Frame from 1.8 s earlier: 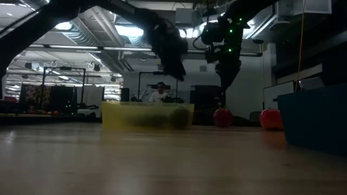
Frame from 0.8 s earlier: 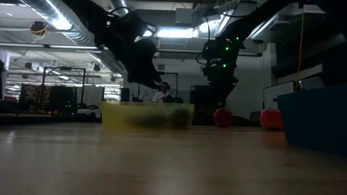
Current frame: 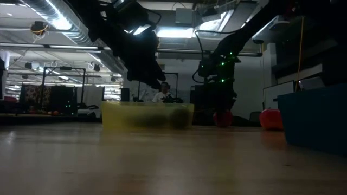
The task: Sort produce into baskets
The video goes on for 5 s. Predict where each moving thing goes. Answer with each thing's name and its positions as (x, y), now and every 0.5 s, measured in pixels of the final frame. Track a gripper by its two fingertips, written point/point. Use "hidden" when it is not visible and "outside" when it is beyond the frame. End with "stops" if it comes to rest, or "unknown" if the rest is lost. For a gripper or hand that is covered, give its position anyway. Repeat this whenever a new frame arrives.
red pomegranate: (223, 118) (223, 118) (228, 95) (247, 68) (297, 49) (336, 41) hidden hidden hidden hidden hidden
robot's right gripper: (219, 117)/(226, 115) (220, 120)/(226, 118) (224, 102)/(228, 101) (244, 67)/(242, 72) (311, 37)/(290, 51) outside outside outside outside outside outside

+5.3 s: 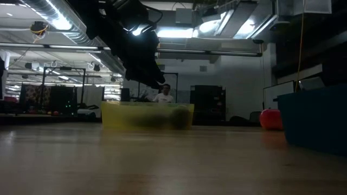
red bell pepper: hidden hidden hidden hidden hidden hidden hidden hidden hidden (294, 70) (210, 62)
blue basket: (321, 119) (321, 119) (321, 119) (321, 119) (321, 119) (321, 119) (321, 119) (319, 119) (311, 119) stops
robot's left gripper: (160, 88)/(164, 83) (160, 88)/(164, 83) (160, 88)/(164, 83) (160, 87)/(164, 83) (160, 88)/(164, 83) (160, 88)/(164, 83) (160, 88)/(164, 83) (160, 88)/(164, 83) (160, 87)/(165, 83) (160, 87)/(165, 82) (160, 72)/(164, 66)
robot's right gripper: outside outside outside outside outside outside outside outside outside (316, 69)/(290, 65) (202, 65)/(200, 61)

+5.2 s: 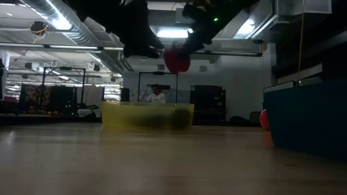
red tomato: (273, 119) (273, 119) (273, 119) (273, 119) (273, 119) (273, 119) (273, 119) (273, 119) (274, 119) (276, 118) (274, 98)
red bell pepper: (177, 60) (169, 88) (169, 94) (165, 106) (163, 114) stops
robot's right gripper: (180, 54)/(183, 53) (170, 82)/(176, 79) (170, 93)/(175, 89) (172, 95)/(179, 89) (188, 84)/(193, 79) (227, 74)/(227, 72) (260, 85)/(258, 85) (274, 102)/(271, 102) (274, 117)/(272, 114) (280, 120)/(277, 118) (274, 98)/(274, 101)

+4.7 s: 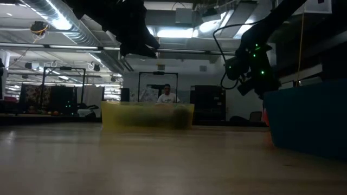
red tomato: (276, 116) (273, 86) (306, 62) (326, 52) (337, 52) (342, 58) (344, 68) (345, 79) stops
robot's right gripper: (278, 116)/(276, 116) (272, 82)/(273, 89) (311, 49)/(296, 67) outside/(333, 57) outside outside outside/(334, 65) (329, 74)/(306, 76) outside/(323, 108) (346, 125)/(322, 120) (340, 124)/(325, 121)

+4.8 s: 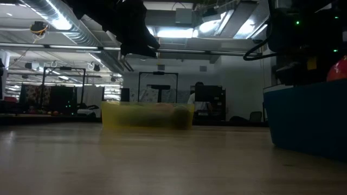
small orange cone-shaped produce: hidden hidden hidden (228, 82) (188, 58) (177, 78) (176, 92) hidden hidden hidden hidden
robot's left gripper: (156, 55)/(159, 48) (156, 55)/(159, 48) (156, 55)/(159, 47) (167, 35)/(167, 29) (169, 26)/(168, 17) (165, 5)/outside outside (113, 12)/(109, 2) (104, 30)/(99, 21) (96, 42)/(90, 33) (94, 48)/(89, 40)
robot's right gripper: (343, 124)/(324, 120) (337, 124)/(324, 121) (295, 106)/(288, 102) (230, 73)/(229, 73) (191, 47)/(194, 49) (179, 70)/(184, 71) (178, 85)/(183, 85) (176, 85)/(185, 86) (178, 88)/(191, 87) (205, 66)/(214, 69) (265, 76)/(273, 77)

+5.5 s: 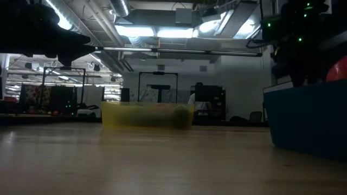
dark red apple: hidden hidden hidden hidden hidden (280, 64) (318, 28) hidden hidden hidden hidden
robot's right gripper: (300, 89)/(313, 88) (320, 106)/(335, 103) (317, 117)/(333, 114) (308, 125)/(325, 121) (307, 117)/(321, 116) (277, 77)/(290, 88) (308, 9)/(313, 43) outside outside outside outside

